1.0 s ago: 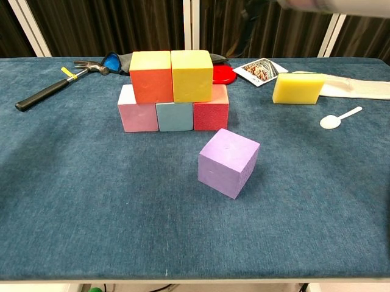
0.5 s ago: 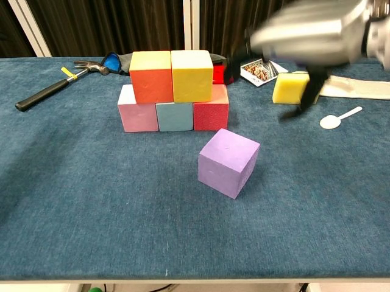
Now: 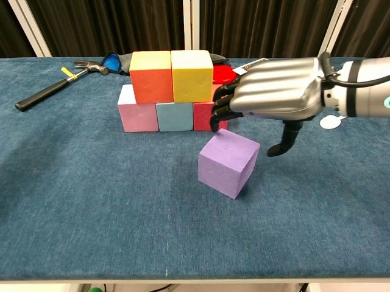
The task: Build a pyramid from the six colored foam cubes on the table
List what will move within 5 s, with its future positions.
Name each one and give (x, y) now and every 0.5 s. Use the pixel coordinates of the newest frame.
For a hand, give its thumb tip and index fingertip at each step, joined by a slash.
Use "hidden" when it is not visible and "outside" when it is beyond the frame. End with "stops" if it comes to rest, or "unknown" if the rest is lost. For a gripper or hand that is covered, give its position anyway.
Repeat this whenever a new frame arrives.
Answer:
purple foam cube: (229, 163) (227, 164) (211, 101) (197, 22) (171, 17) (171, 29) (167, 37) (166, 39) (168, 34) (167, 30) (163, 36)
silver five-fingered robot hand: (270, 153)/(214, 130) (255, 161)/(208, 141) (239, 101)/(198, 73) (221, 25)/(190, 2) (190, 17)/(168, 1) (190, 32)/(169, 10) (188, 40)/(165, 17) (186, 41)/(164, 19) (186, 36)/(165, 14) (184, 33)/(165, 11) (180, 39)/(162, 17)

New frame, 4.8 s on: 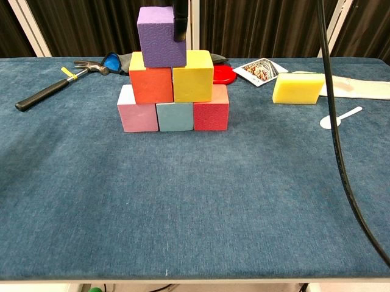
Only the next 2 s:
silver five-fingered robot hand: (179, 40)/(161, 17) (181, 38)/(164, 16) (183, 42)/(166, 19) (190, 36)/(172, 15) (218, 12)/(198, 0)

